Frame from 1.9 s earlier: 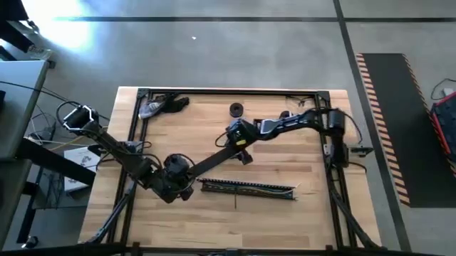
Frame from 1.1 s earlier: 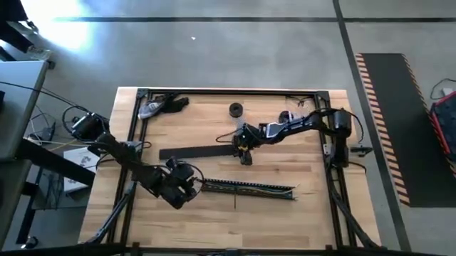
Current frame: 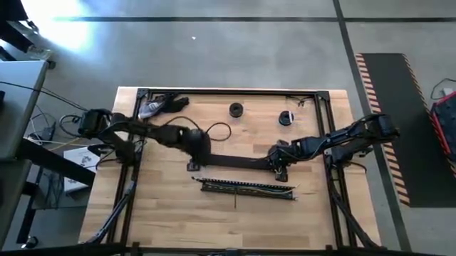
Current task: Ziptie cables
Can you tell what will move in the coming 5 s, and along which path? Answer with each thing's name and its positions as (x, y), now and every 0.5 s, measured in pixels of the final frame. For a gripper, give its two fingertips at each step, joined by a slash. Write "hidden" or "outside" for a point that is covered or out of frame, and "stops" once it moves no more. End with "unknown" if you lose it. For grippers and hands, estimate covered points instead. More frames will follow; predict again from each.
left gripper: (200, 166)/(202, 154) (201, 168)/(202, 157) (204, 164)/(205, 154) (207, 169)/(208, 158) (207, 171)/(208, 159) (207, 171)/(208, 159) (207, 170)/(208, 159) (209, 170)/(210, 159) (209, 170)/(210, 159) (208, 161)/(208, 151) (211, 160)/(212, 150)

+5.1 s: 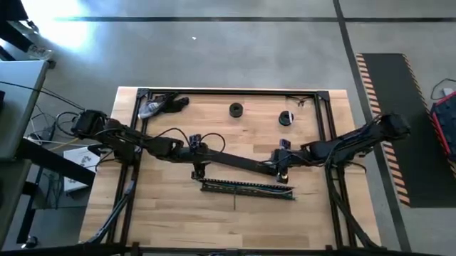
right gripper: (266, 172)/(268, 164) (267, 168)/(269, 160) (265, 165)/(266, 157) (260, 164)/(261, 155) (256, 164)/(258, 155) (258, 164)/(259, 155) stops

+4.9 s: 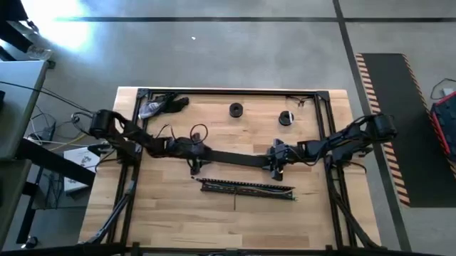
flat black duct cover: (237, 159) (238, 159) (240, 162) (243, 161) (247, 174) (245, 188) (246, 193) stops
black zip tie: (235, 197) (235, 197) (235, 197) (235, 197) (235, 197) (234, 201) (232, 214) (234, 205) (234, 201) (230, 219) (228, 219)
left gripper: (210, 161)/(212, 149) (214, 162)/(216, 151) (216, 165)/(217, 154) (219, 164)/(220, 154) (220, 177)/(222, 166) (220, 191)/(222, 181) (222, 195)/(224, 184) stops
right gripper: (261, 166)/(262, 156) (261, 166)/(262, 156) (264, 168)/(265, 159) (268, 167)/(269, 159) (271, 180)/(271, 171) (271, 195)/(270, 185) (272, 199)/(271, 190) (271, 198)/(270, 188) (271, 198)/(270, 188) (271, 200)/(269, 191) (268, 200)/(266, 191)

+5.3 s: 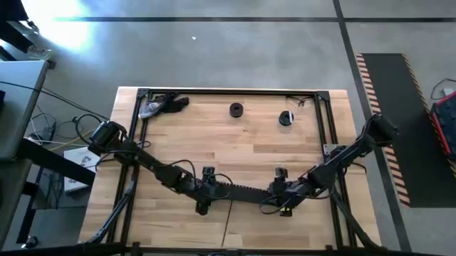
flat black duct cover: (244, 196) (244, 195) (244, 195) (245, 195) (245, 194) (246, 193) (246, 191) (246, 191) (247, 191) (247, 187) (249, 182)
black zip tie: (227, 219) (229, 215) (231, 212) (231, 209) (233, 204) (234, 194) (234, 190) stops
left gripper: (222, 197)/(224, 186) (222, 196)/(224, 186) (222, 195)/(224, 185) (222, 195)/(224, 185) (222, 195)/(224, 185) (222, 196)/(223, 187) (222, 195)/(223, 186) (222, 195)/(223, 186) (222, 195)/(223, 186) (219, 191)/(221, 183) (215, 186)/(219, 180)
right gripper: (266, 201)/(264, 191) (267, 201)/(265, 191) (268, 201)/(266, 191) (267, 200)/(265, 191) (269, 198)/(266, 189) (269, 195)/(267, 187) (269, 193)/(267, 185) (267, 193)/(265, 185) (266, 193)/(264, 185) (267, 189)/(267, 183) (268, 185)/(271, 180)

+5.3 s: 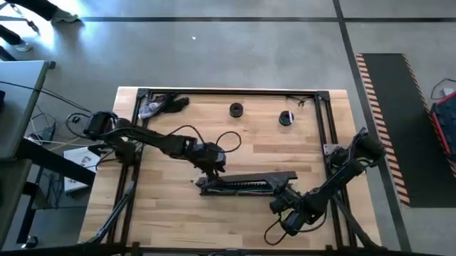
flat black duct cover: (249, 178) (249, 177) (249, 178) (249, 181) (251, 180) (251, 178) (251, 177) (251, 178) (249, 180) (248, 187) (246, 190)
left gripper: (213, 183)/(217, 178) (212, 186)/(218, 181) (207, 184)/(212, 179) (203, 188)/(208, 182) (205, 187)/(210, 181) (206, 185)/(211, 178) (206, 184)/(211, 177) (205, 184)/(210, 178) (204, 184)/(209, 178) (208, 188)/(212, 180) (211, 190)/(214, 182)
right gripper: (268, 183)/(274, 178) (268, 182)/(274, 177) (268, 182)/(274, 177) (268, 183)/(274, 178) (269, 184)/(274, 179) (269, 184)/(274, 179) (269, 183)/(274, 178) (269, 183)/(274, 178) (268, 186)/(274, 181) (271, 194)/(274, 186) (274, 198)/(275, 189)

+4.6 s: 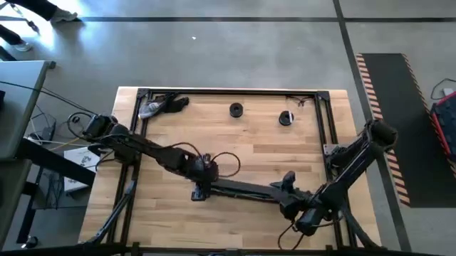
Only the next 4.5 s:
flat black duct cover: (247, 188) (246, 191) (247, 186) (249, 179) (250, 172) (249, 169) (246, 167) (245, 161) (243, 155) (242, 155)
black slotted cable duct: (245, 192) (246, 183) (246, 184) (247, 189) stops
left gripper: (209, 188)/(212, 181) (212, 190)/(214, 182) (216, 187)/(218, 179) (220, 182)/(222, 174) (225, 177)/(226, 169) (227, 173)/(229, 166) (229, 169)/(230, 163) (227, 164)/(230, 158) (223, 161)/(228, 154) (218, 160)/(224, 155)
right gripper: (271, 196)/(274, 187) (275, 199)/(276, 189) (276, 193)/(276, 183) (275, 184)/(275, 175) (275, 175)/(274, 167) (275, 173)/(275, 165) (275, 172)/(275, 165) (279, 165)/(279, 158) (282, 160)/(283, 150) (280, 162)/(282, 150)

